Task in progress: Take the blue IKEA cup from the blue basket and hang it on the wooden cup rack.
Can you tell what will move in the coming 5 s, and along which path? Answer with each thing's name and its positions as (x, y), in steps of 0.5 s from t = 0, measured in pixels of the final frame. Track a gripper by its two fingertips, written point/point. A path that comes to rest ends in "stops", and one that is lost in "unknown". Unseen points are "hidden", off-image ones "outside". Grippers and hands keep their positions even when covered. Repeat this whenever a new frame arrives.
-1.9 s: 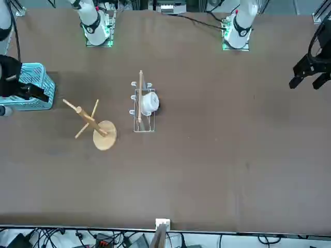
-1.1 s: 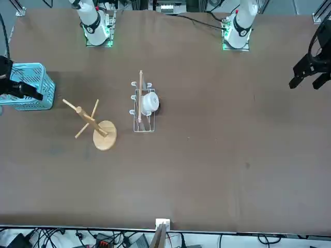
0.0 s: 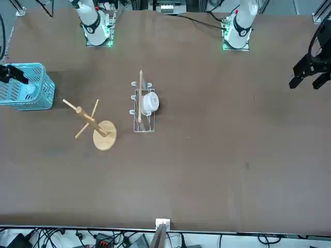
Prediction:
left gripper: (28, 83)/(23, 75) (24, 72)/(6, 75) (27, 77)/(11, 81) (31, 83)/(16, 87) (34, 86)/(19, 90) (36, 88)/(23, 92) (37, 90)/(25, 94) (38, 90)/(27, 95) stops

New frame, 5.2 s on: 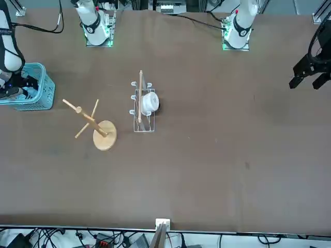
light blue cup: (30, 90) (30, 90) (31, 90) (31, 90) (31, 90) (31, 90) (31, 91) (30, 92) (27, 91) (22, 87) (15, 81)
left gripper: (38, 89)/(28, 95) (38, 88)/(28, 94) (38, 88)/(28, 94) (38, 87)/(29, 93) (38, 87)/(29, 93) (38, 87)/(29, 94) (38, 88)/(28, 94) (36, 89)/(25, 95) (32, 87)/(20, 94) (26, 81)/(13, 88) (17, 73)/(5, 81)

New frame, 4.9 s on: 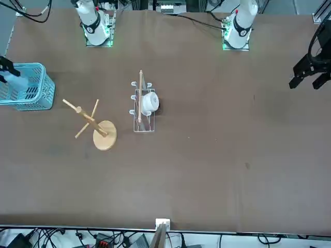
light blue cup: (17, 82) (7, 78) (4, 77) (9, 82) (13, 86) (24, 91) (35, 92) (43, 95) (51, 101) (56, 106) (61, 109)
left gripper: (20, 75)/(6, 82) (8, 69)/(0, 79) (3, 65)/(0, 82) (7, 69)/(2, 88) (12, 72)/(4, 94) (23, 78)/(16, 99) (34, 79)/(29, 101) (41, 82)/(37, 104) (49, 89)/(45, 110) (53, 94)/(50, 115) (58, 97)/(54, 118)

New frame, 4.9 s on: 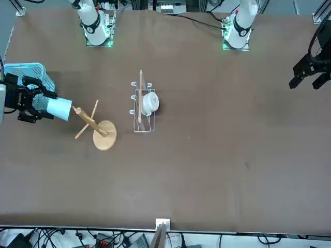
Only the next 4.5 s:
light blue cup: (59, 108) (64, 111) (65, 112) (67, 110) (70, 109) (71, 107) stops
left gripper: (57, 96)/(53, 117) (62, 99)/(58, 120) (63, 100)/(59, 121) (62, 100)/(58, 121) (62, 100)/(56, 121) (53, 93)/(48, 115) (33, 75)/(25, 96) (25, 67)/(13, 83) (28, 72)/(18, 76) (33, 77)/(25, 72)

